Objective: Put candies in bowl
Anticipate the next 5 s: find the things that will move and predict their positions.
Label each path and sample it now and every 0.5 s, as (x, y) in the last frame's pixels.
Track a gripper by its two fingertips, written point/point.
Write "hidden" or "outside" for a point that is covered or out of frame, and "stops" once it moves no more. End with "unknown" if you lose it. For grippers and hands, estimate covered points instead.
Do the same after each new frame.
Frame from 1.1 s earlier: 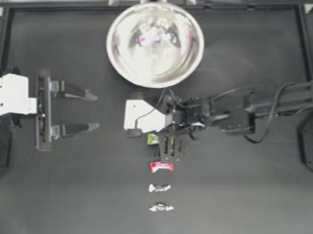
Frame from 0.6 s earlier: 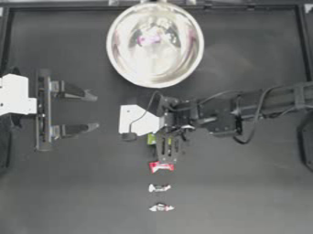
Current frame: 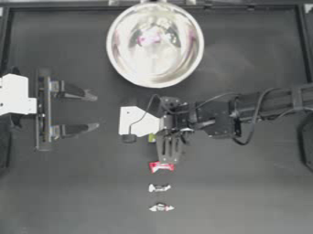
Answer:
green wrapped candy: (160, 138) (158, 104) (156, 69) (154, 49) (143, 48) (135, 50) stops
robot's left gripper: (93, 92)/(94, 131) (93, 92)/(94, 131) (92, 93)/(94, 131) (92, 92)/(94, 130) (92, 92)/(94, 130) (92, 94)/(94, 132) (94, 97)/(94, 135) (125, 112)/(124, 148) (147, 136)/(144, 170) (161, 141)/(158, 174) (166, 146)/(163, 178)
robot's right gripper: (156, 148)/(157, 130) (151, 136)/(153, 118) (152, 81)/(157, 64) (150, 51)/(157, 35) (144, 52)/(157, 23) (161, 74)/(171, 38) (202, 120)/(205, 82) (223, 135)/(222, 96) (234, 136)/(233, 97) (234, 138)/(232, 99) (234, 139)/(232, 100)

